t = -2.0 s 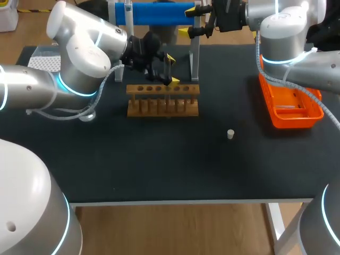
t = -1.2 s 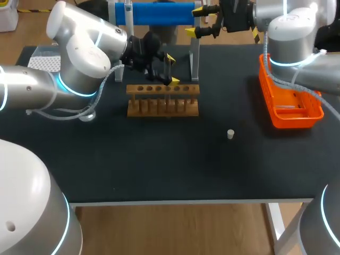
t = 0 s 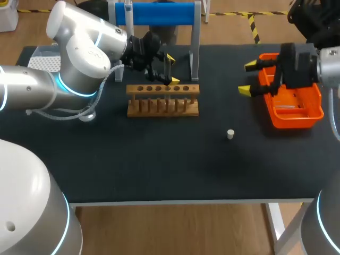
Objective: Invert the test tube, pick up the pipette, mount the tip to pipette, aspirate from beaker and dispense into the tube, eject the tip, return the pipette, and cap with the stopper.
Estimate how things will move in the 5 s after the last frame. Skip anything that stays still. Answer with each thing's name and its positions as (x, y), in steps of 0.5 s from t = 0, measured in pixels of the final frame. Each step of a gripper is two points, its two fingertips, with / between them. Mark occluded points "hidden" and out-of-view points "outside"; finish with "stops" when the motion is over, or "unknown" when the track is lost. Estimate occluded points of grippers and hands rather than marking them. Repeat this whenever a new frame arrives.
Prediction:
robot's right gripper: (237, 89)/(243, 70) (239, 110)/(246, 92) (233, 120)/(242, 103) (231, 131)/(240, 113) (230, 137)/(240, 120) (228, 141)/(239, 125) (225, 142)/(236, 126) (224, 140)/(233, 128) (225, 138)/(232, 128) stops

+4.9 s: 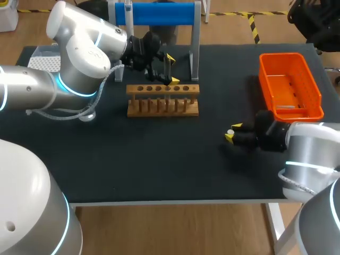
small white stopper: (231, 134) (231, 134) (231, 134) (231, 134) (230, 131) (228, 127) (225, 105) (218, 76) (207, 62) (197, 55) (186, 53)
robot's right gripper: (225, 136)/(230, 129) (225, 135)/(230, 129) (225, 135)/(229, 129) (225, 135)/(229, 130) (226, 135)/(228, 132) (224, 128)/(226, 125) (221, 107)/(223, 103) (214, 78)/(215, 74) (204, 62)/(204, 58) (192, 55)/(192, 52) (182, 54)/(182, 51)

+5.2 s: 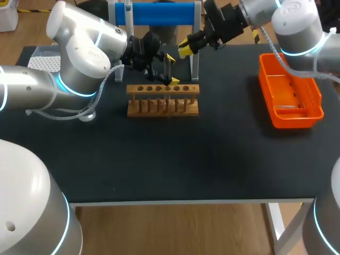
small white stopper: (182, 53) (175, 52) (172, 52) (170, 52) (169, 54) (168, 54) (168, 55) (168, 57) stops
robot's right gripper: (179, 53)/(178, 50) (170, 53)/(170, 50) (167, 53)/(167, 50) (165, 54)/(164, 51) (164, 56)/(164, 53) (164, 54)/(163, 51) (163, 55)/(163, 52) (164, 58)/(164, 55) (165, 60)/(164, 57) (169, 61)/(168, 46) (173, 52)/(172, 46)

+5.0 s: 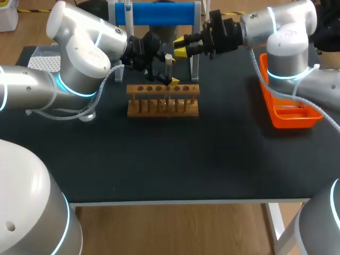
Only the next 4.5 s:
robot's right gripper: (173, 52)/(172, 46) (170, 49)/(170, 49) (167, 52)/(167, 52) (164, 53)/(164, 53) (162, 54)/(162, 54) (161, 54)/(161, 54) (163, 51)/(163, 51) (177, 45)/(177, 41) (197, 59)/(196, 42) (199, 62)/(200, 43)

